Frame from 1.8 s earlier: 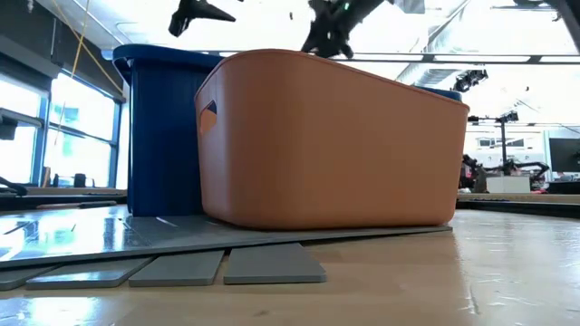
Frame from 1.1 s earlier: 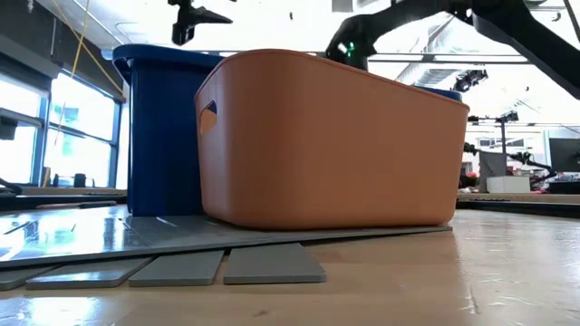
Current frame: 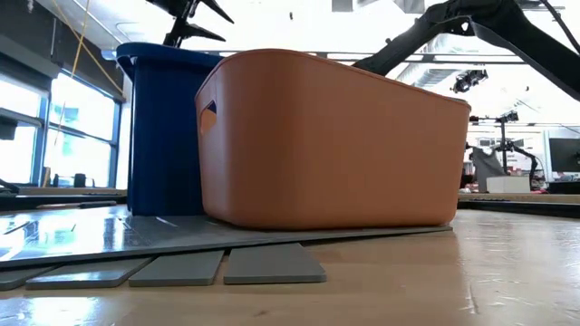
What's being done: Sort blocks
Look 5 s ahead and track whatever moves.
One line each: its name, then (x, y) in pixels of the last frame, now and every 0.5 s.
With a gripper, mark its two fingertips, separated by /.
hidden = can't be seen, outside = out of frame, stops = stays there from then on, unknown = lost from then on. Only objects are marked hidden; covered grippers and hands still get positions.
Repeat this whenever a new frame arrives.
left gripper: (226, 41)/(234, 23) (228, 27)/(234, 8) (225, 21)/(229, 1) (225, 23)/(229, 3) (225, 23)/(229, 3) (225, 23)/(229, 3) (225, 23)/(228, 4) (223, 22)/(226, 4) stops
right gripper: (313, 188)/(335, 190) (315, 190)/(330, 192) (315, 177)/(328, 178) (315, 163)/(328, 165) (315, 142)/(327, 144) (314, 121)/(327, 123) (314, 100)/(326, 101) (331, 71)/(347, 68) (359, 122)/(378, 122) (380, 168)/(405, 170) (380, 160)/(413, 162)

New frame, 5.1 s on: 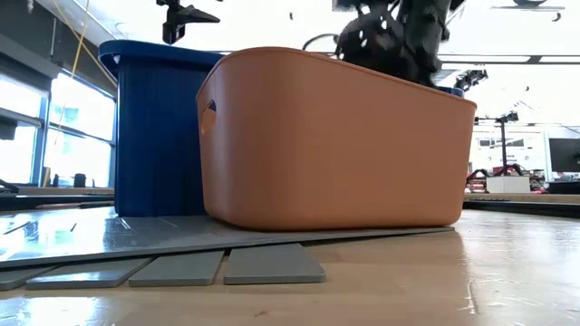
orange plastic basket: (332, 142) (332, 142) (332, 142) (332, 142) (333, 142) (340, 141) (340, 141) (340, 141) (340, 141) (340, 141) (345, 141)
left gripper: (220, 21)/(223, 1) (225, 14)/(226, 0) (222, 20)/(224, 6) (216, 31)/(221, 14) (214, 37)/(219, 19) stops
right gripper: (381, 156)/(413, 158) outside outside (314, 168)/(341, 169) (315, 178)/(340, 180) (321, 182)/(337, 184) (321, 131)/(337, 133) outside (362, 14)/(375, 9) (366, 135)/(382, 133) (374, 189)/(394, 187)

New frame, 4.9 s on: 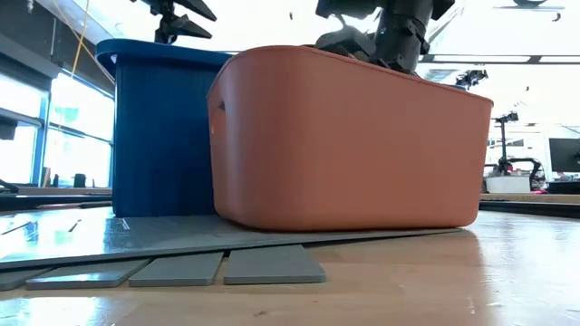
right gripper: (373, 188)/(391, 187) (375, 192)/(410, 190) (375, 166)/(410, 164) (374, 44)/(399, 41) (326, 42)/(346, 44) (316, 119)/(341, 121) (320, 154)/(343, 156) (323, 177)/(343, 179) (331, 160)/(349, 162) (345, 129)/(364, 131) (344, 133)/(366, 135)

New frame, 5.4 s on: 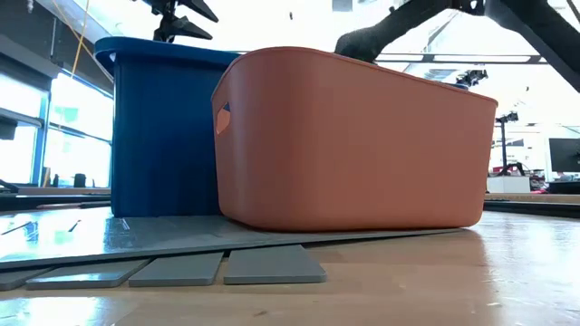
teal block: hidden hidden hidden hidden (295, 14) (313, 24) (327, 31) hidden hidden hidden hidden
left gripper: (212, 38)/(218, 22) (212, 39)/(218, 23) (213, 38)/(219, 21) (214, 36)/(220, 20) (215, 35)/(220, 19) (215, 34)/(220, 17) (215, 32)/(220, 15) (216, 31)/(221, 13) (216, 30)/(222, 12) (218, 28)/(223, 10) (220, 24)/(225, 6)
right gripper: (326, 158)/(350, 160) (323, 187)/(339, 189) (308, 122)/(324, 126) (293, 57)/(309, 62) (284, 7)/(301, 14) (295, 15)/(323, 24) (308, 34)/(345, 45) (332, 101)/(368, 108) (355, 167)/(391, 171) (365, 122)/(399, 116) (364, 3)/(390, 14)

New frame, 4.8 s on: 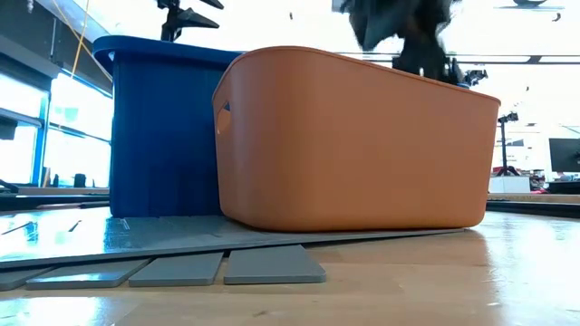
left gripper: (219, 26)/(224, 8) (220, 25)/(224, 7) (216, 32)/(220, 16) (210, 39)/(214, 23) (205, 42)/(209, 26) stops
right gripper: (366, 50)/(397, 36) (320, 14)/(338, 28) (304, 72)/(322, 82) (310, 132)/(332, 136) (305, 177)/(327, 180) (308, 184)/(328, 186) (313, 182)/(331, 184) (320, 185)/(335, 187) (334, 144)/(348, 146) (350, 96)/(363, 94) (367, 66)/(376, 56)

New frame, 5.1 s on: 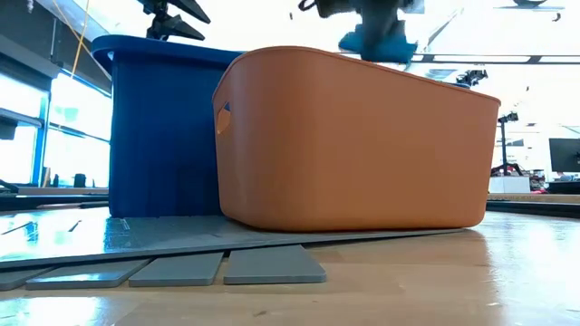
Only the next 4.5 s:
blue plastic bin: (265, 129) (265, 129) (265, 129) (265, 129) (265, 129) (265, 112) (270, 95) (271, 91) (270, 92) (267, 101)
left gripper: (205, 39)/(210, 23) (205, 38)/(210, 22) (207, 36)/(212, 20) (209, 33)/(215, 16) (209, 33)/(215, 16) (211, 27)/(216, 18) (215, 14)/(220, 10) (215, 8)/(218, 4) (213, 10)/(217, 6) (213, 20)/(218, 9)
right gripper: (370, 60)/(379, 49) (367, 149)/(394, 145) (352, 4)/(381, 9) (327, 52)/(335, 43) (343, 95)/(361, 92) (342, 68)/(348, 65) (335, 50)/(341, 45) (326, 47)/(333, 42) (323, 49)/(331, 43) (326, 57)/(333, 52)

